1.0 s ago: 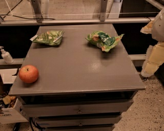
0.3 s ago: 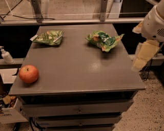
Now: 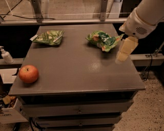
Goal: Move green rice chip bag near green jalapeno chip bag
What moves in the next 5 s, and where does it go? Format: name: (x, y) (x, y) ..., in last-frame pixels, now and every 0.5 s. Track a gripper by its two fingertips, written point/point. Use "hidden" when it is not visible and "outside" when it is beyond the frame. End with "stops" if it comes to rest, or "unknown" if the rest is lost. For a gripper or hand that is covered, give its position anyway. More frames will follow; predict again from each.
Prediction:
green rice chip bag: (104, 41) (104, 41) (105, 41) (105, 40) (105, 39) (104, 36) (100, 31) (86, 33) (71, 40) (60, 43) (61, 43)
green jalapeno chip bag: (48, 38) (48, 38) (48, 38) (48, 38) (48, 38) (48, 38) (48, 38) (48, 38) (48, 38) (41, 37) (40, 37)
robot gripper: (118, 62)/(120, 29) (107, 53)/(111, 26) (103, 49)/(108, 28) (101, 47)/(106, 31) (101, 46)/(105, 36) (99, 43)/(102, 37) (96, 39)/(99, 33) (83, 40)/(86, 35) (68, 46)/(71, 40) (58, 49)/(60, 43) (59, 49)/(61, 42)

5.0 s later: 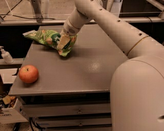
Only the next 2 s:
green rice chip bag: (61, 43) (63, 41) stops
robot gripper: (59, 49)/(61, 42) (60, 47)/(63, 42) (63, 51)/(66, 29) (71, 45)/(76, 23) (88, 38)/(94, 18)

